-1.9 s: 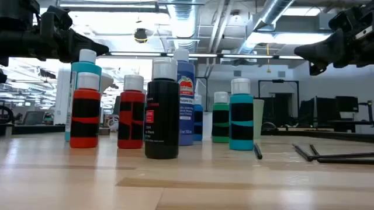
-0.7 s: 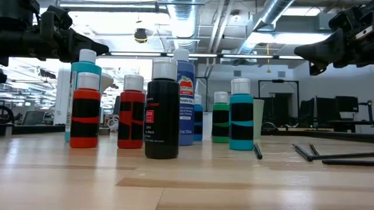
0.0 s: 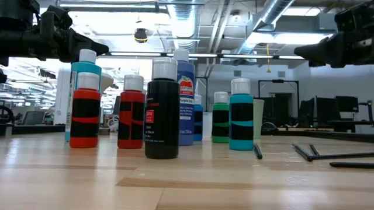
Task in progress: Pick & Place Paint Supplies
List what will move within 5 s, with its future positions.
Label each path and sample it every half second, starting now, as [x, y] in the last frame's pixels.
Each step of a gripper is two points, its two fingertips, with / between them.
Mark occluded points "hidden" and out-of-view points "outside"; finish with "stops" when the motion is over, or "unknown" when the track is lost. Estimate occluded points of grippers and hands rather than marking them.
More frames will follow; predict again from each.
large teal paint bottle: [84, 97] [84, 97] [84, 97] [84, 97] [84, 97] [84, 97] [84, 97] [84, 97] [84, 97] [94, 87] [127, 54]
black paintbrush: [355, 166] [355, 166] [359, 167] [359, 168] [359, 168] [357, 167] [360, 168] [365, 172] hidden hidden hidden
robot's left gripper: [108, 49]/[108, 49] [108, 46]/[108, 46] [106, 26]/[106, 26] outside outside [120, 10]/outside [107, 37]/[91, 19] [103, 61]/[90, 48] [102, 64]/[93, 55] [101, 59]/[98, 56] [126, 22]/[126, 19]
robot's right gripper: [295, 51]/[295, 51] [295, 51]/[295, 51] [296, 39]/[296, 39] [296, 34]/[296, 34] [294, 35]/[294, 36] stops

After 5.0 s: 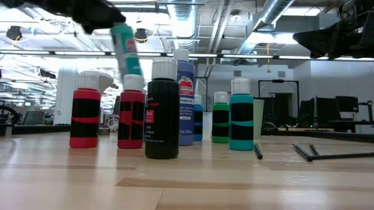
large teal paint bottle: [127, 54] [151, 80] hidden hidden hidden hidden hidden hidden hidden hidden hidden
robot's left gripper: [126, 22]/[126, 19] [155, 43]/[157, 42] [162, 57]/[164, 56] [165, 72]/[167, 71] [166, 82]/[168, 81] [165, 82]/[168, 81] [164, 81]/[168, 80] [158, 42]/[163, 39] [169, 75]/[169, 75] [166, 91]/[166, 91] [164, 94]/[164, 94]
robot's right gripper: [293, 36]/[293, 37] [293, 36]/[293, 37] [293, 36]/[293, 37] [293, 36]/[293, 37] [293, 37]/[293, 37] [293, 37]/[293, 37] [293, 34]/[293, 34] [297, 17]/[294, 21] [297, 19]/[293, 24] stops

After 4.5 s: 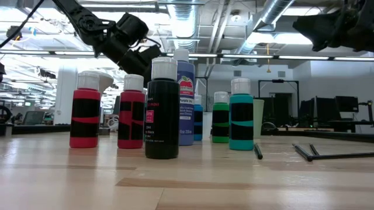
robot's left gripper: [166, 91]/[166, 91] [164, 94]/[164, 94] [168, 69]/[170, 69] outside [119, 5]/outside [108, 25]/[106, 17] [108, 35]/[106, 27] stops
robot's right gripper: [297, 20]/[293, 24] [296, 22]/[292, 26] [296, 13]/[293, 18] [259, 21]/[260, 27] [213, 49]/[214, 54] [191, 75]/[191, 80] [194, 95]/[194, 99] [193, 105]/[193, 107] [192, 103]/[192, 106] [192, 103]/[192, 104] [180, 66]/[181, 68]

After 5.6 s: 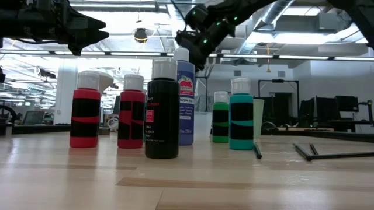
robot's right gripper: [175, 80]/[176, 81] [173, 99]/[174, 99] [173, 103]/[175, 103] [172, 109]/[174, 109] [172, 109]/[174, 110] [171, 109]/[175, 110] [169, 101]/[174, 103] [206, 82]/[208, 87] [234, 53]/[234, 60] [223, 85]/[224, 89] [220, 91]/[220, 96]

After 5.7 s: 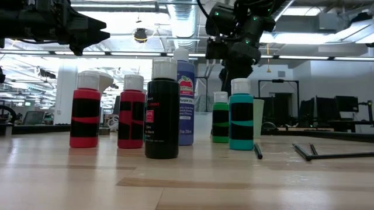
robot's right gripper: [224, 99]/[221, 103] [223, 107]/[220, 109] [219, 105]/[218, 106] [202, 76]/[201, 77] [189, 78]/[190, 79] [189, 94]/[191, 95] [189, 105]/[190, 105] [187, 106]/[188, 107] [186, 110]/[188, 111] [184, 109]/[186, 110] [181, 107]/[184, 108]

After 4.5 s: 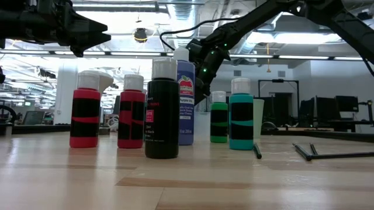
robot's right gripper: [184, 109]/[186, 110] [181, 107]/[184, 108] [194, 90]/[197, 94] [217, 61]/[217, 70] [214, 74]/[213, 80] [213, 90]/[212, 95] [214, 90]/[212, 96] [211, 91]/[209, 96] [213, 91]/[211, 96] [218, 101]/[216, 106] [215, 102]/[213, 104]

